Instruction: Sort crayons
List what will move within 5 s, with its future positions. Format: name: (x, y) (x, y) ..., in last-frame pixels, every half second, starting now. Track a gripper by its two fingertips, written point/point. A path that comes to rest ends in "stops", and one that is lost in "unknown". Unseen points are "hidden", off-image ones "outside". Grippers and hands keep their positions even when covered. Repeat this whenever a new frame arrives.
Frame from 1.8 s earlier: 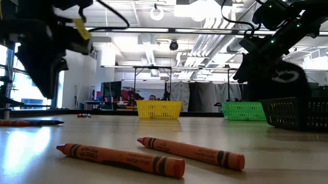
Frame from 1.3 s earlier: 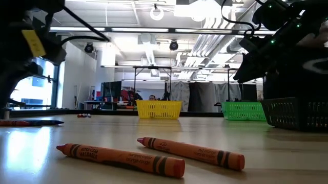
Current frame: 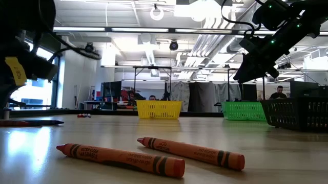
red crayon: (11, 123) (7, 123) (38, 102) (111, 67) (159, 61) (199, 52) (204, 38) (207, 30) (209, 25) (208, 28) (225, 44)
dark blue crayon: (40, 122) (45, 122) (57, 120) (68, 119) (76, 119) (83, 118) (88, 118) stops
black crayon: (19, 123) (22, 122) (26, 122) stops
robot's left gripper: outside outside outside (133, 61)/(133, 61) (166, 74)/(166, 74) (203, 54)/(203, 54) (204, 45)/(204, 45) (210, 31)/(210, 31) (211, 29)/(211, 29) (210, 31)/(211, 29) (206, 44)/(211, 38)
robot's right gripper: (234, 79)/(238, 82) (235, 80)/(238, 82) (235, 80)/(238, 82) (231, 75)/(234, 78) (229, 73)/(232, 75) (227, 71)/(230, 74) (217, 25)/(216, 32) (212, 20)/(211, 31) (203, 21)/(203, 31) (203, 25)/(203, 25) (214, 44)/(214, 44)

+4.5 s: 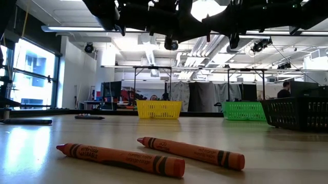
red crayon: (208, 28) (225, 44) (282, 72) (305, 88) hidden hidden hidden hidden hidden hidden hidden
robot's left gripper: (210, 31)/(211, 29) (206, 44)/(211, 38) (202, 61)/(206, 57) (202, 63)/(206, 59) (164, 88)/(166, 86) (37, 89)/(30, 89) outside (19, 80)/(4, 70) (9, 84)/outside outside outside
robot's right gripper: (203, 25)/(203, 25) (214, 44)/(214, 44) (275, 78)/(275, 78) (299, 95)/(300, 97) (268, 49)/(269, 57) (246, 51)/(248, 55) (240, 57)/(242, 58) (238, 62)/(241, 66) (236, 49)/(235, 58) (220, 52)/(219, 63) (192, 104)/(201, 110)

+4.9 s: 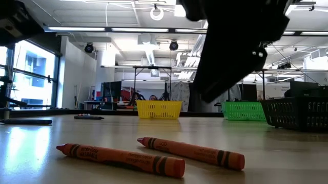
red-orange crayon: (191, 152) (191, 152) (220, 145) (225, 143) (245, 67) (271, 55) (292, 87) hidden hidden hidden hidden
red-orange crayon: (122, 159) (122, 159) (122, 159) (122, 159) (122, 159) (122, 159) (122, 159) (122, 159) (122, 159) (122, 159) (174, 154)
robot's left gripper: outside outside outside outside outside outside (82, 45)/(67, 26) (110, 26)/(99, 3) (123, 30)/(116, 11) (109, 105)/(85, 81) (120, 156)/(93, 165)
robot's right gripper: (199, 93)/(206, 101) (165, 126)/(180, 129) (187, 143)/(198, 141) (214, 147)/(216, 145) (236, 68)/(236, 68) (270, 59)/(270, 58) (282, 91)/(282, 91) (296, 98)/(296, 98) (323, 97)/(321, 101) (298, 15)/(292, 28) (314, 27)/(306, 39)

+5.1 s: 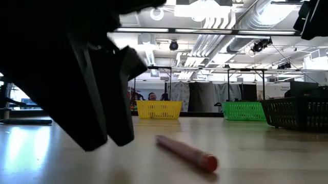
red-orange crayon: (187, 152) (238, 146) (275, 141) (297, 138) (309, 134) (319, 131) (319, 131) (317, 132) (310, 134) (301, 135) (299, 132)
robot's left gripper: (119, 149)/(87, 155) (209, 87)/(199, 92) (213, 95)/(208, 98) (117, 124)/(99, 131) (18, 91)/outside outside outside outside outside outside outside
robot's right gripper: (317, 27)/(308, 39) (314, 28)/(306, 40) (311, 36)/(304, 47) (300, 83)/(298, 91) (293, 127)/(296, 130) (297, 111)/(300, 113) outside outside (325, 122)/outside (266, 130)/(274, 131) (268, 136)/(273, 136)

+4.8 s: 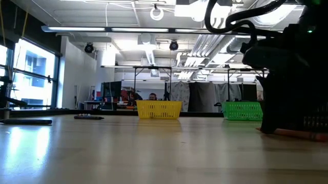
red-orange crayon: (297, 134) (303, 130) (260, 56) hidden hidden hidden hidden hidden hidden hidden hidden
robot's right gripper: (264, 135)/(272, 135) (279, 140)/(280, 140) (241, 57)/(242, 57) outside outside outside outside outside outside outside outside

